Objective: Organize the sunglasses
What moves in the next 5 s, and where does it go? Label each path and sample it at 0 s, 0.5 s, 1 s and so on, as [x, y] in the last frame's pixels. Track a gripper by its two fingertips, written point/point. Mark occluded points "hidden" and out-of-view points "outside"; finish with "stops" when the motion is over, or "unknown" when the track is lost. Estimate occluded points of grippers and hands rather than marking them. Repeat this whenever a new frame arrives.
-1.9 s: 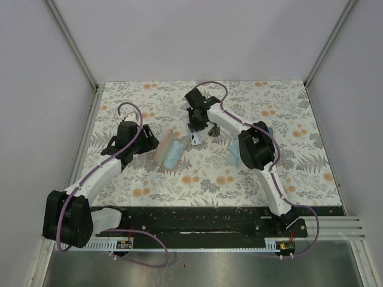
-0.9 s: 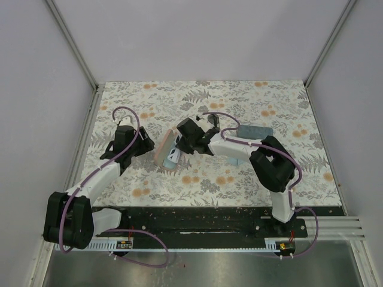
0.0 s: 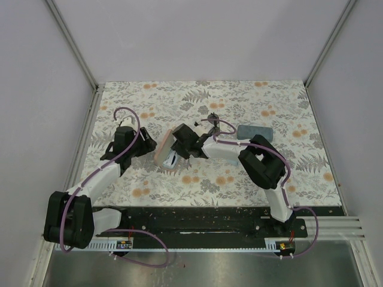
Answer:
pink glasses case: [170, 151] [170, 151] [170, 151] [170, 151] [171, 150] [171, 150] [171, 150] [170, 148] [153, 142] stops
robot's left gripper: [145, 147]/[155, 143] [152, 149]/[158, 147] [153, 140]/[158, 138] [159, 141]/[161, 140] [165, 141]/[165, 141] [171, 150]/[171, 149] [164, 146]/[182, 149] [164, 147]/[180, 152] [144, 141]/[162, 140] [152, 134]/[172, 134] [148, 143]/[167, 143]
robot's right gripper: [173, 148]/[179, 152] [177, 144]/[183, 148] [189, 152]/[189, 152] [184, 155]/[184, 155] [181, 154]/[181, 154] [187, 155]/[187, 155] [203, 148]/[217, 153] [221, 154]/[239, 158] [244, 143]/[261, 153] [257, 128]/[266, 144] [254, 126]/[260, 142]

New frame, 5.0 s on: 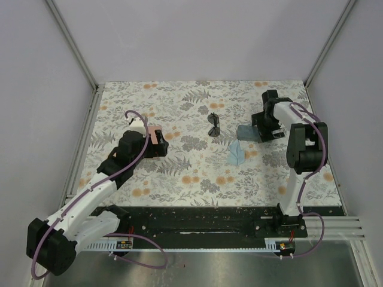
blue-gray case with green lining: [255, 133] [254, 136] [241, 141] [222, 148] [206, 155] [203, 157] [201, 156] [199, 155] [199, 155] [194, 155] [201, 158]
robot's left gripper: [148, 143]/[167, 143] [149, 145]/[168, 145] [154, 148]/[173, 149] [159, 150]/[177, 151] [162, 152]/[179, 153] [166, 160]/[183, 161] [183, 149]/[200, 155] [192, 149]/[208, 159] [196, 151]/[206, 157] [189, 152]/[201, 155] [197, 155]/[207, 156]
robot's right gripper: [254, 126]/[260, 142] [256, 128]/[260, 141] [236, 123]/[245, 132] [207, 142]/[215, 144] [200, 152]/[211, 153] [196, 149]/[211, 155] [220, 144]/[235, 151] [228, 151]/[243, 158] [229, 153]/[243, 160] [224, 159]/[231, 162] [211, 155]/[213, 156]

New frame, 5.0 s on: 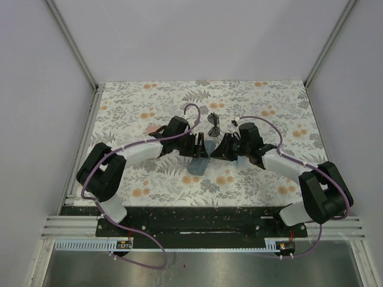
blue-gray case with green lining: [201, 158] [202, 155] [201, 157] [210, 153] [203, 158] [199, 159] [197, 159] [198, 159] [194, 157] [189, 151] [183, 149]
light blue cleaning cloth: [236, 154] [236, 154] [236, 154] [236, 154] [236, 154] [236, 154] [235, 155] [231, 161] [229, 167] stops
robot's left gripper: [197, 155]/[207, 156] [198, 153]/[209, 153] [196, 155]/[207, 154] [204, 150]/[213, 149] [199, 155]/[208, 154] [194, 154]/[204, 152] [187, 151]/[200, 149] [186, 147]/[195, 147] [187, 144]/[189, 144] [182, 134]/[191, 136] [180, 133]/[193, 136]
robot's right gripper: [211, 155]/[213, 156] [209, 156]/[212, 157] [209, 161]/[212, 162] [213, 165]/[217, 167] [231, 153]/[239, 155] [242, 159]/[248, 161] [241, 159]/[241, 159] [232, 168]/[232, 168] [232, 170]/[237, 172] [234, 164]/[240, 166] [237, 167]/[237, 167]

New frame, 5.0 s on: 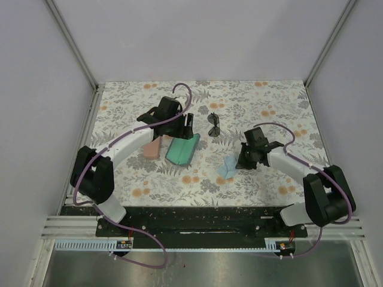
light blue cleaning cloth: [229, 167] [234, 172] [236, 173] [234, 173] [231, 174] [228, 175] [225, 175] [217, 171] [211, 166] stops
robot's left gripper: [180, 134]/[193, 136] [207, 151]/[218, 157] [219, 169]/[228, 174] [223, 175]/[230, 179] [231, 176]/[231, 176] [221, 171]/[221, 171] [219, 171]/[219, 171] [219, 163]/[219, 163] [199, 154]/[199, 154] stops
robot's right gripper: [237, 167]/[237, 167] [245, 178]/[250, 181] [251, 172]/[257, 175] [252, 166]/[258, 169] [250, 167]/[256, 171] [237, 169]/[242, 171] [231, 171]/[237, 174] [237, 167]/[243, 170] [230, 161]/[236, 163] [220, 153]/[226, 154] [215, 155]/[220, 156]

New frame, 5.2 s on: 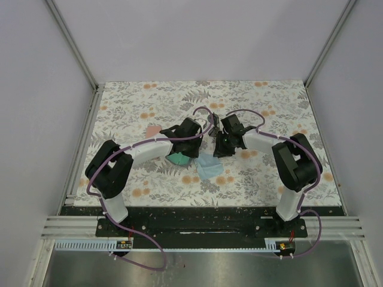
light blue cleaning cloth: [209, 166] [209, 166] [213, 162] [217, 158] [221, 156] [224, 154] [226, 153] [226, 153] [226, 152] [225, 146] [225, 148]
robot's left gripper: [197, 155]/[197, 155] [197, 155]/[197, 155] [200, 151]/[200, 151] [202, 148]/[202, 148] [207, 144]/[207, 144] [209, 144]/[209, 144] [211, 143]/[211, 143] [212, 144]/[212, 144] [211, 143]/[211, 143] [207, 141]/[207, 141] [211, 141]/[211, 141]
robot's right gripper: [214, 156]/[218, 156] [216, 153]/[216, 153] [223, 150]/[223, 150] [227, 144]/[227, 144] [233, 143]/[233, 143] [235, 141]/[235, 141] [238, 142]/[238, 142] [233, 136]/[233, 136] [236, 141]/[236, 141] [232, 131]/[232, 131] [233, 132]/[233, 132]

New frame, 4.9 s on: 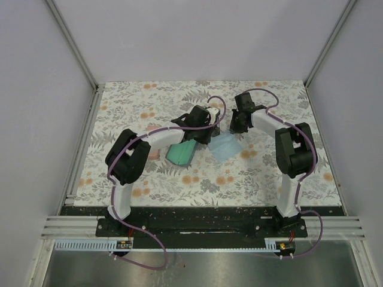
robot's left gripper: [210, 141]/[210, 141] [215, 151]/[215, 151] [216, 159]/[219, 163] [208, 148]/[215, 153] [207, 147]/[213, 151] [207, 147]/[212, 150] [207, 147]/[211, 150] [210, 148]/[214, 151] [212, 148]/[216, 151] [215, 151]/[215, 151] [214, 148]/[214, 148]
robot's right gripper: [232, 132]/[232, 132] [234, 138]/[238, 139] [238, 138]/[246, 141] [233, 137]/[241, 140] [233, 146]/[237, 149] [234, 143]/[237, 146] [234, 143]/[237, 145] [234, 136]/[234, 136] [233, 136]/[233, 136] [233, 136]/[233, 136] [231, 133]/[231, 133]

